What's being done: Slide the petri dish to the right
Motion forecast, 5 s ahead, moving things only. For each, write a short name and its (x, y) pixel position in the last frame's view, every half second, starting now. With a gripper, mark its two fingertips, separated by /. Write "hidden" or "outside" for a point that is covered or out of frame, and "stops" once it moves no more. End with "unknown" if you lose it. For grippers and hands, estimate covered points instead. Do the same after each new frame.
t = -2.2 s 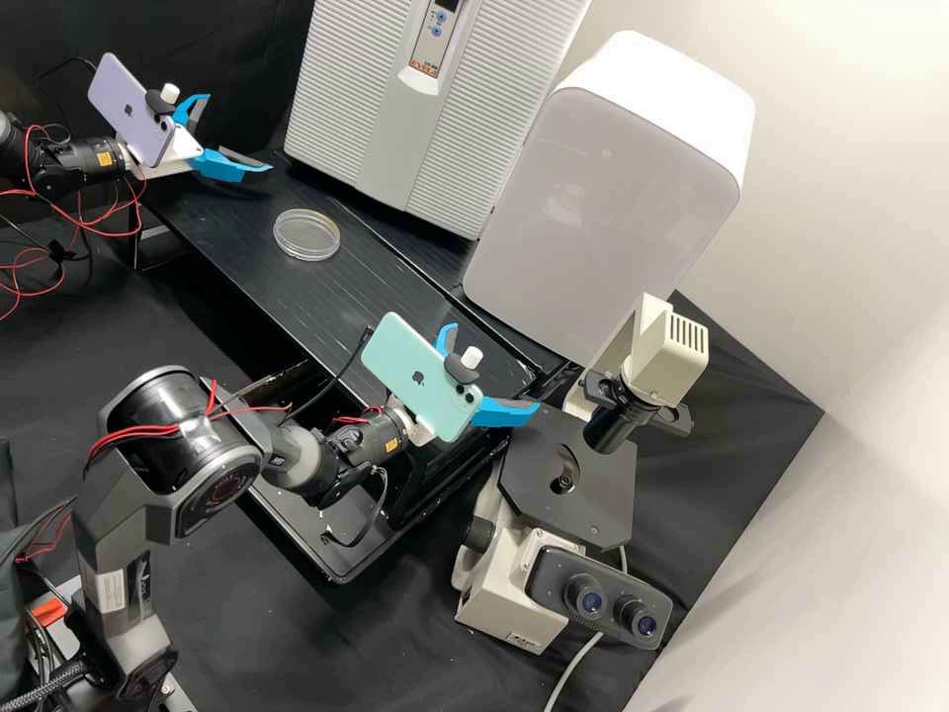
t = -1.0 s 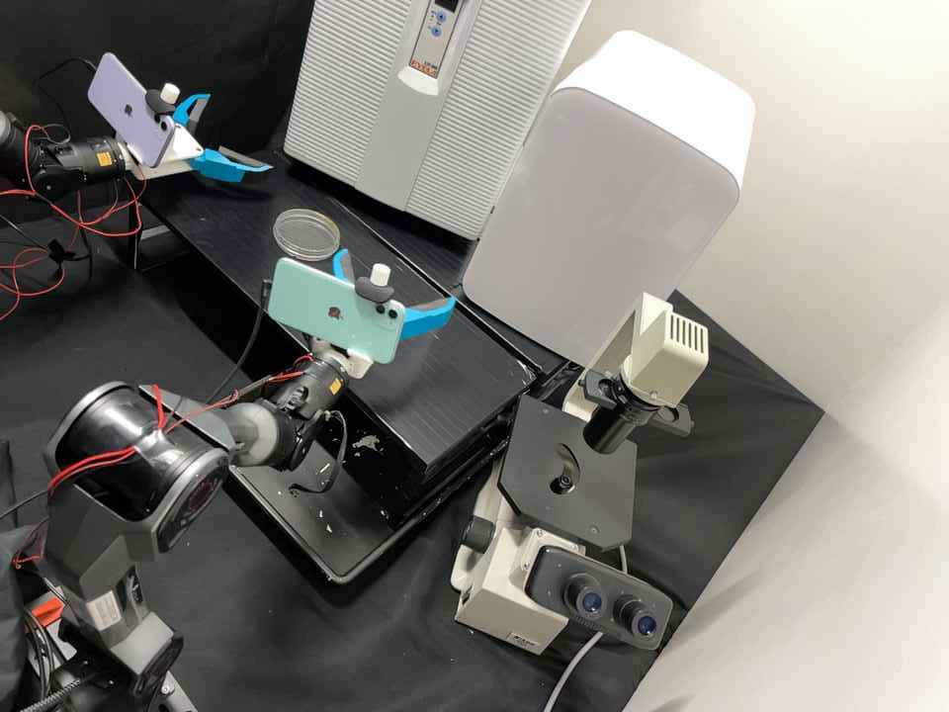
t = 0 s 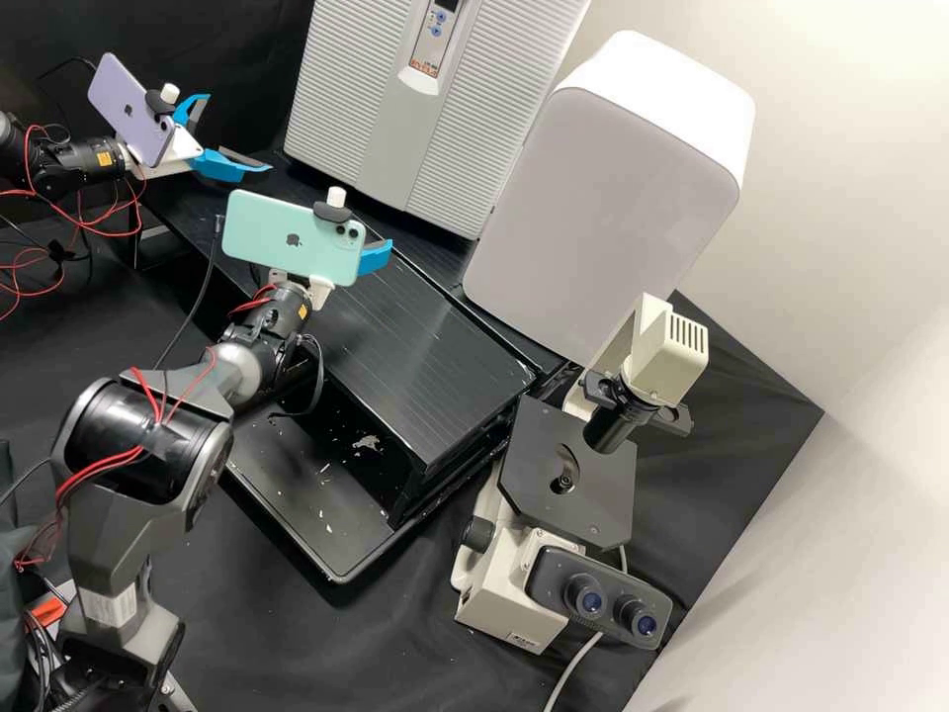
clear petri dish: (307, 234) (307, 234) (307, 234) (307, 234) (307, 234) (307, 234) (307, 234) (307, 234) (307, 234) (313, 234) (327, 235)
robot's right gripper: (393, 247)/(282, 207) (400, 234)/(296, 196) (367, 211)/(256, 193) (324, 250)/(214, 209) (350, 274)/(249, 223) (367, 279)/(267, 235) (372, 273)/(275, 227) (375, 268)/(279, 222) (377, 260)/(282, 215) (379, 228)/(306, 202) (378, 227)/(304, 201)

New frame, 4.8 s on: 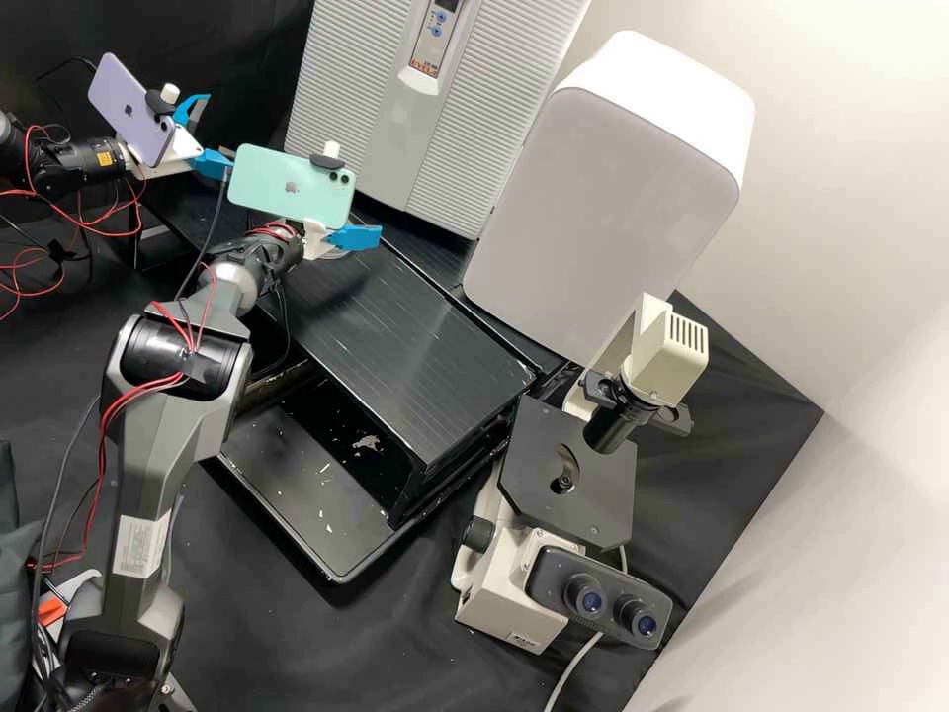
clear petri dish: (322, 234) (337, 237) (337, 239) (340, 243) (345, 248) (349, 253) (353, 258) (378, 284) (401, 308) (415, 323) (420, 331)
robot's right gripper: (378, 226)/(305, 201) (378, 243)/(307, 211) (371, 264)/(303, 227) (370, 275)/(304, 234) (373, 279)/(306, 239) (374, 281)/(307, 241) (376, 292)/(309, 251) (395, 327)/(328, 286) (422, 366)/(359, 320) (433, 383)/(371, 335) (433, 391)/(371, 342)

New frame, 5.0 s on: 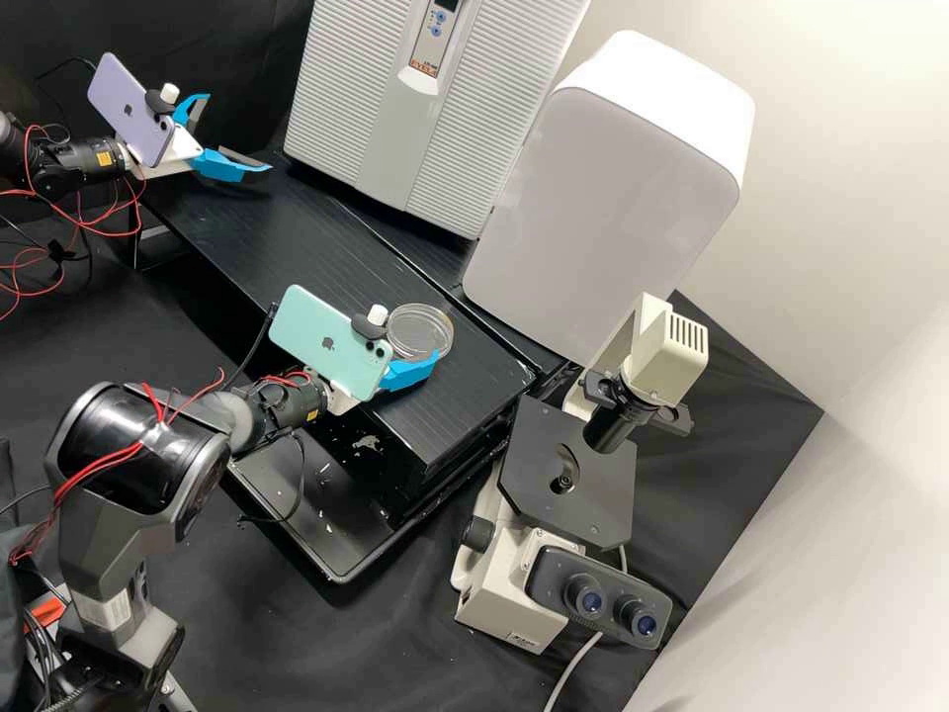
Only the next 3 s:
robot's right gripper: (433, 390)/(371, 342) (442, 403)/(358, 339) (449, 410)/(366, 348) (450, 416)/(371, 348) (448, 413)/(370, 342) (437, 395)/(351, 328) (438, 396)/(353, 328)

